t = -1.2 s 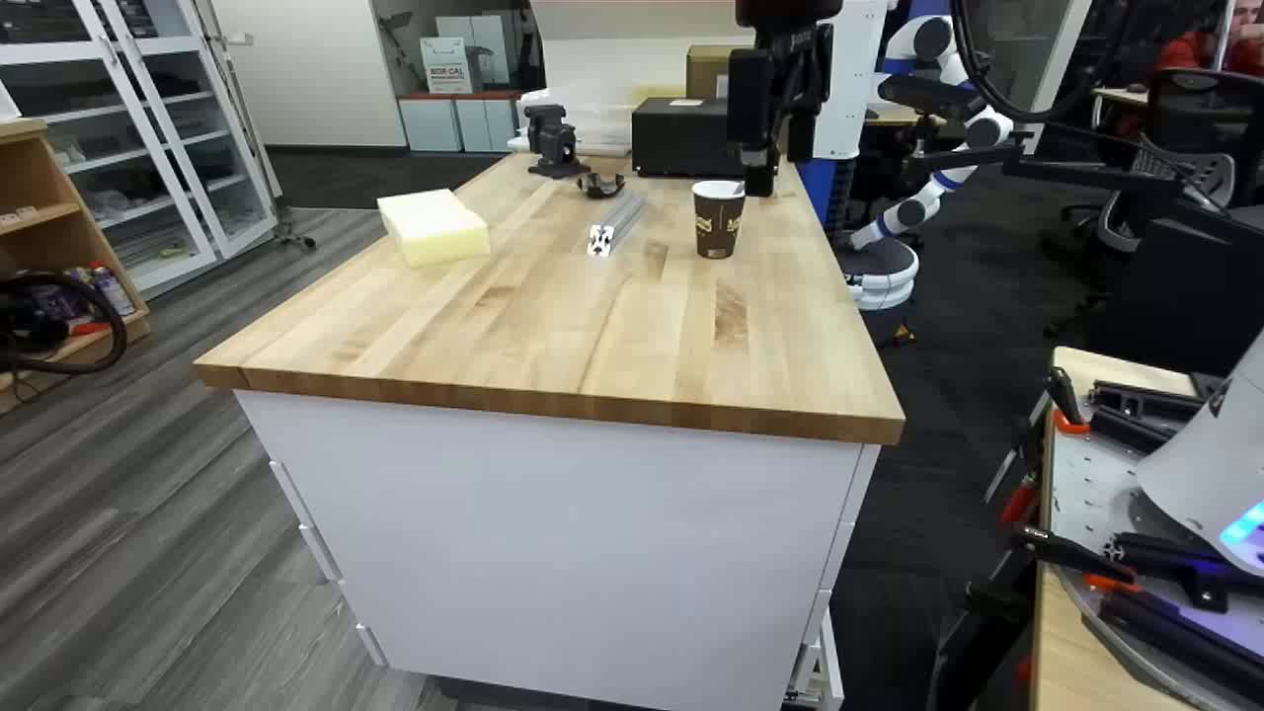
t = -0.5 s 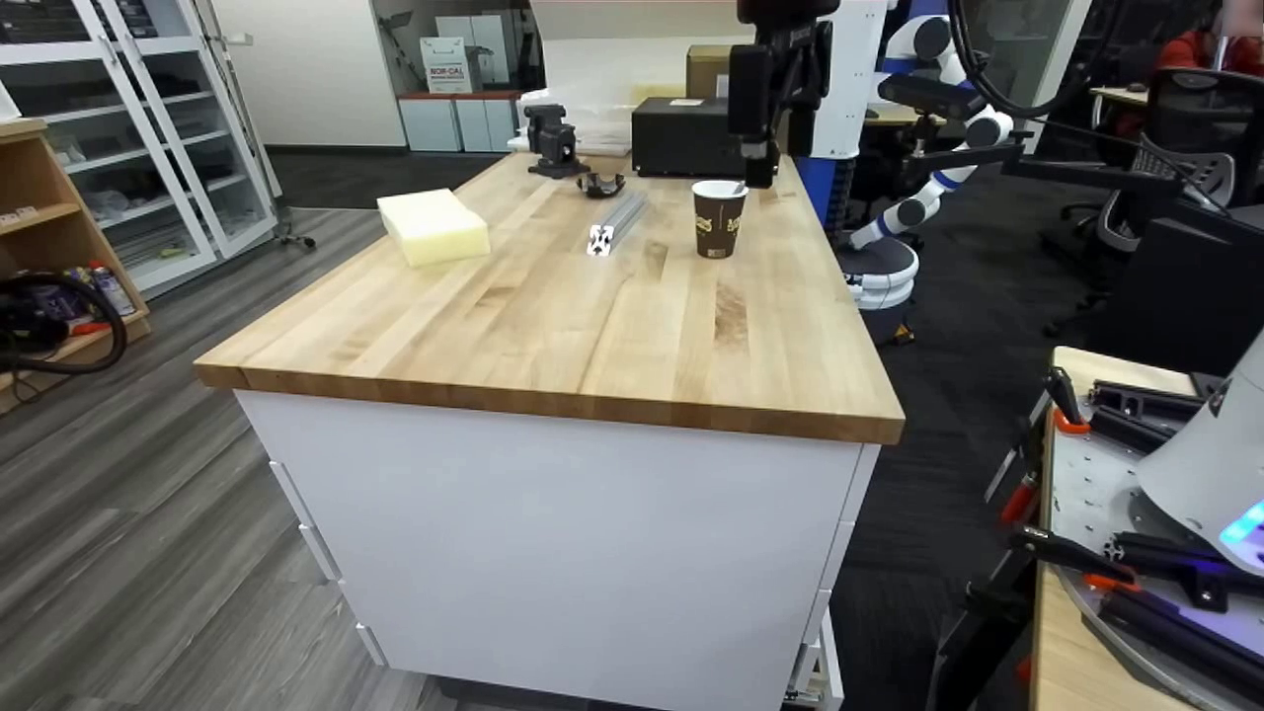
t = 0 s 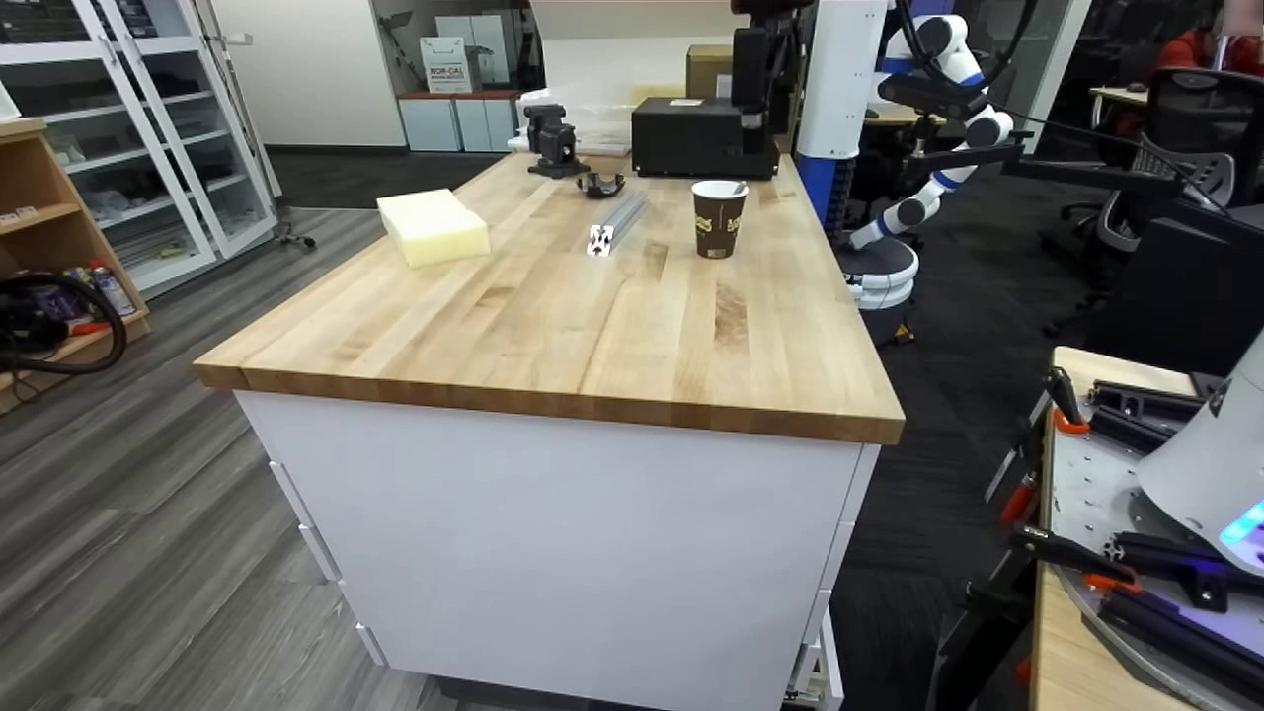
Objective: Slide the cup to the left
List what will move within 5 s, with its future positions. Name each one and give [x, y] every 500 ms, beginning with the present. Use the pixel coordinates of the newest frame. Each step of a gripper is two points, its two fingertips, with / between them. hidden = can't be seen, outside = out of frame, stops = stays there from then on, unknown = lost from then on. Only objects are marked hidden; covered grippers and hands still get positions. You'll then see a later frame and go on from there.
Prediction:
brown paper cup: [717, 217] [717, 217] [717, 217] [717, 217] [717, 217] [715, 217] [704, 218] [696, 222] [693, 229] [689, 249] [681, 276]
gripper: [775, 133]/[753, 153] [733, 144]/[710, 161] [710, 154]/[682, 170] [704, 171]/[676, 187] [709, 199]/[682, 215] [702, 214]/[689, 222] [691, 212]/[690, 212] [685, 213]/[684, 214] [679, 220]/[678, 221] [689, 244]/[688, 244] [677, 276]/[676, 277]

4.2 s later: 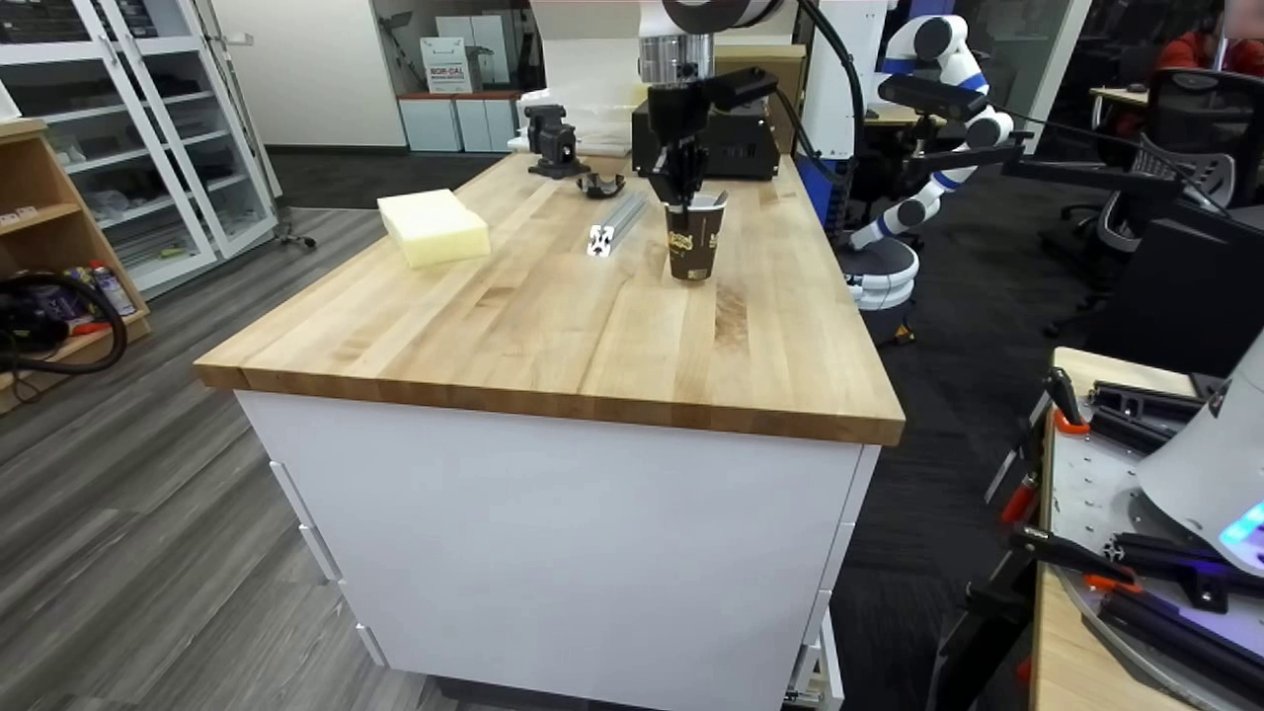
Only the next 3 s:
brown paper cup: [693, 233] [686, 260] [678, 286] [673, 306] stops
gripper: [682, 227]/[682, 227] [686, 258]/[685, 259] [674, 285]/[673, 286] [666, 302]/[666, 303] [672, 293]/[668, 306] [692, 243]/[684, 271] [706, 165]/[691, 191]

